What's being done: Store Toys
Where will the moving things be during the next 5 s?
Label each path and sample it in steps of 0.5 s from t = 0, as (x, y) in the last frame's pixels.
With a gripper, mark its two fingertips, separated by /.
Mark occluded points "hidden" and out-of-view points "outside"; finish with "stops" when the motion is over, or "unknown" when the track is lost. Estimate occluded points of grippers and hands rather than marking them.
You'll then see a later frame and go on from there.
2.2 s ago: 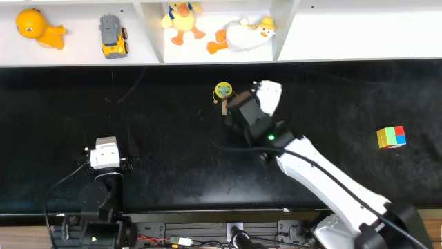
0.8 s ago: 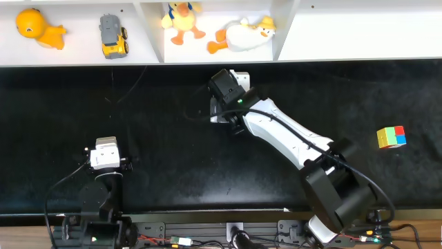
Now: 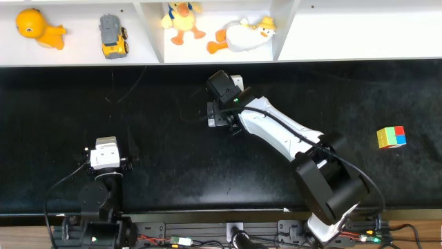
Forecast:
yellow-green rattle drum: hidden hidden hidden hidden hidden hidden hidden (316, 100) (320, 76) (324, 52) (321, 41)
robot's right gripper: (218, 116)/(247, 112) (223, 116)/(240, 113) (226, 113)/(233, 112) (227, 112)/(231, 112) (231, 115)/(235, 114) (244, 115)/(248, 115) (268, 130)/(272, 130) (316, 126)/(320, 127) (330, 111)/(334, 112) (326, 69)/(330, 69) (320, 61)/(324, 61)

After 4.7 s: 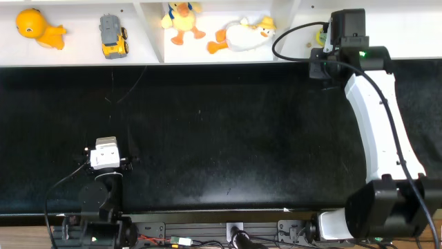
yellow-green rattle drum: (325, 43) (318, 40) (312, 33) (308, 29) (306, 28) (303, 26) stops
robot's right gripper: (324, 65)/(328, 65) (318, 62)/(322, 61) (312, 55)/(316, 54) (310, 48)/(314, 47) (307, 44)/(311, 43) (301, 44)/(312, 41) (294, 45)/(315, 40) (295, 52)/(317, 48) (297, 63)/(320, 59) (301, 98)/(337, 96) (301, 112)/(338, 111)

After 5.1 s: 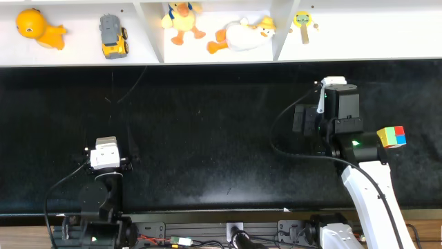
robot's right gripper: (301, 112)/(338, 111) (301, 112)/(338, 111) (332, 123)/(369, 126) (352, 147)/(386, 151) (383, 165)/(422, 169) (395, 168)/(434, 166) (390, 152)/(425, 143) (389, 145)/(425, 136) (380, 149)/(415, 142) (380, 145)/(414, 140) (377, 145)/(410, 141)

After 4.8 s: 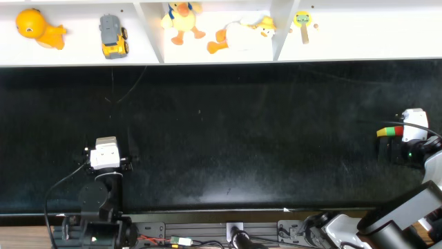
multicoloured puzzle cube: (392, 137) (392, 137) (391, 137) (391, 127) (391, 118) (393, 99) (395, 75) (396, 50) (384, 36) (375, 33) (371, 33)
robot's right gripper: (377, 145)/(411, 141) (376, 143)/(408, 140) (381, 142)/(403, 140) (384, 141)/(401, 140) (390, 127)/(407, 127) (374, 108)/(392, 106) (387, 86)/(406, 85) (389, 52)/(410, 51) (375, 41)/(393, 39) (365, 37)/(382, 35) (362, 36)/(391, 33)

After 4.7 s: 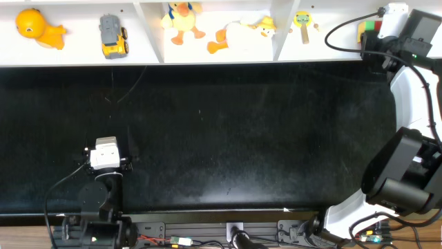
robot's right gripper: (365, 37)/(383, 35) (358, 35)/(395, 31) (353, 48)/(391, 45) (355, 71)/(396, 73) (331, 87)/(371, 91) (328, 112)/(365, 120) (316, 134)/(351, 137) (316, 133)/(352, 136) (310, 123)/(350, 124) (301, 126)/(340, 121) (301, 126)/(340, 121)

